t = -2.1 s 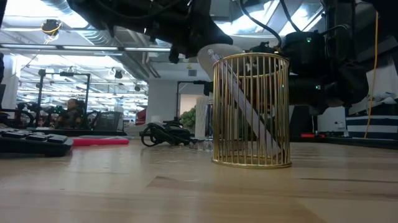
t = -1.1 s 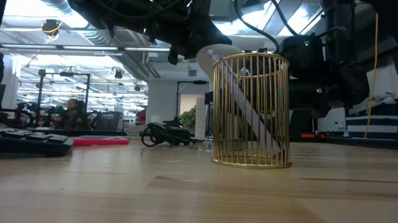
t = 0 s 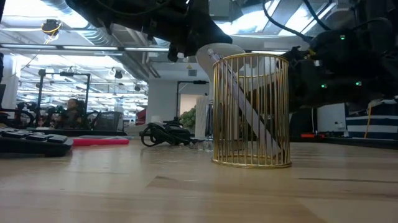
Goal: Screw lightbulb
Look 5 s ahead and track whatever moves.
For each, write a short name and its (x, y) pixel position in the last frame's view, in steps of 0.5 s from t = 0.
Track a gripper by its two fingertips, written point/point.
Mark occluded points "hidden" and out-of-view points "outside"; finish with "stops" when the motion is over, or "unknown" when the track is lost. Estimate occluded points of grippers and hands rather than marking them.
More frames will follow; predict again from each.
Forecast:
white light bulb: (220, 71) (220, 71) (220, 71) (220, 71) (220, 71) (220, 71) (210, 74) (279, 121) (325, 118) stops
chrome lamp socket: (217, 131) (219, 131) (219, 131) (219, 131) (219, 131) (219, 131) (182, 129) (176, 129) stops
bundled black power cord: (166, 134) (169, 134) (169, 134) (169, 134) (169, 134) (169, 134) (141, 133) (136, 133) stops
robot's left gripper: (224, 54)/(231, 47) (224, 54)/(231, 48) (224, 54)/(231, 48) (224, 54)/(231, 48) (224, 54)/(231, 48) (224, 53)/(231, 47) (226, 41)/(233, 36) (226, 41)/(233, 36) (226, 41)/(233, 36) (225, 47)/(231, 43) (218, 67)/(224, 64)
robot's right gripper: (244, 91)/(241, 100) (250, 59)/(246, 73) (253, 39)/(249, 51) (241, 28)/(241, 29) (232, 42)/(232, 42) (229, 46)/(229, 46) (229, 57)/(229, 57) (229, 55)/(229, 55) (229, 53)/(229, 53) (256, 37)/(256, 37) (320, 4)/(320, 4)

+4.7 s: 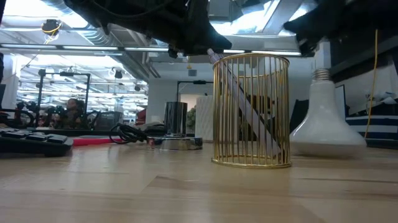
white light bulb: (325, 120) (325, 120) (320, 121) (312, 123) (291, 124) (273, 124) (259, 123) (252, 122) (244, 118) (226, 98) (211, 75)
robot's left gripper: (224, 51)/(230, 47) (218, 68)/(224, 64) (218, 68)/(224, 63) (218, 68)/(224, 63) (217, 68)/(224, 64) (217, 69)/(224, 65) (217, 70)/(223, 66) (216, 71)/(223, 68) (217, 69)/(224, 65) (198, 43)/(203, 37) (151, 67)/(156, 61)
robot's right gripper: (287, 19)/(287, 19) (330, 17)/(330, 17) (309, 66)/(309, 66) (291, 103)/(291, 103) (300, 90)/(300, 90) (306, 97)/(300, 98) (278, 128)/(273, 127) (259, 139)/(258, 138) (253, 134)/(252, 133) (236, 115)/(236, 116) (224, 99)/(224, 100)

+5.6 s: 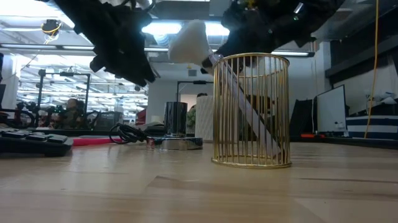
white light bulb: (194, 47) (177, 32) (172, 51) (175, 60) (177, 67) stops
robot's left gripper: (146, 84)/(153, 80) (151, 75)/(159, 72) (150, 74)/(158, 70) (151, 74)/(158, 69) (151, 73)/(158, 69) (151, 73)/(158, 69) (140, 56)/(146, 49) (173, 27)/(179, 18) (182, 55)/(190, 47) stops
robot's right gripper: (203, 58)/(203, 64) (178, 40)/(179, 48) (164, 60)/(166, 66) (163, 70)/(165, 75) (165, 81)/(168, 85) (166, 85)/(169, 89) (167, 86)/(169, 89) (166, 85)/(169, 88) (166, 84)/(169, 88) (166, 86)/(170, 91) (169, 83)/(173, 89)

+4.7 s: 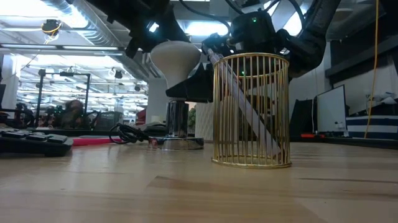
robot's right gripper: (166, 85)/(170, 90) (175, 80)/(178, 86) (194, 67)/(195, 74) (196, 69)/(198, 77) (196, 70)/(199, 78) (198, 74)/(199, 77) (198, 74)/(198, 74) (212, 28)/(212, 28) (199, 33)/(199, 33) (197, 31)/(197, 31) (191, 35)/(191, 35)

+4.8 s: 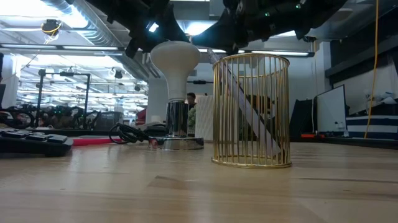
white light bulb: (176, 69) (176, 69) (172, 72) (209, 116) (254, 122) (263, 124) (266, 124) (254, 124) (231, 123) (225, 123) (222, 122)
chrome lamp socket: (177, 129) (177, 129) (157, 129) (152, 129) stops
bundled black power cord: (136, 133) (136, 133) (121, 133) stops
robot's left gripper: (181, 58)/(188, 51) (181, 58)/(188, 51) (186, 47)/(193, 39) (186, 46)/(193, 38) (184, 53)/(190, 46) (207, 58)/(213, 50) (216, 62)/(221, 54) (215, 63)/(221, 55) (216, 62)/(221, 54) (214, 66)/(219, 58) (214, 66)/(219, 58)
robot's right gripper: (193, 33)/(193, 33) (193, 39)/(193, 39) (195, 46)/(195, 46) (194, 45)/(194, 45) (210, 37)/(210, 37) (291, 77)/(291, 77) (296, 54)/(296, 54) (266, 75)/(266, 75) (238, 111)/(238, 111) (227, 63)/(227, 63) (223, 73)/(223, 73)

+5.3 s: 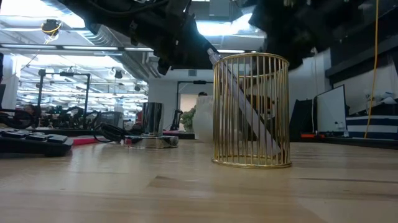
white light bulb: (218, 122) (209, 123) (201, 123) (193, 124) (193, 124) (200, 125) stops
robot's left gripper: (214, 66)/(219, 58) (212, 72)/(219, 61) (215, 89)/(223, 74) (236, 41)/(243, 21) (163, 120)/(178, 109) (158, 125)/(172, 119) (184, 113)/(197, 104) (181, 115)/(193, 107) (181, 115)/(193, 107) (190, 135)/(202, 127) (194, 135)/(206, 127)
robot's right gripper: (241, 81)/(241, 81) (242, 95)/(242, 95) (243, 114)/(243, 114) (233, 147)/(233, 147) (225, 142)/(225, 142) (220, 137)/(220, 137) (203, 116)/(203, 116) (217, 133)/(217, 133) (227, 139)/(227, 139) (224, 140)/(224, 140) (207, 138)/(207, 138)

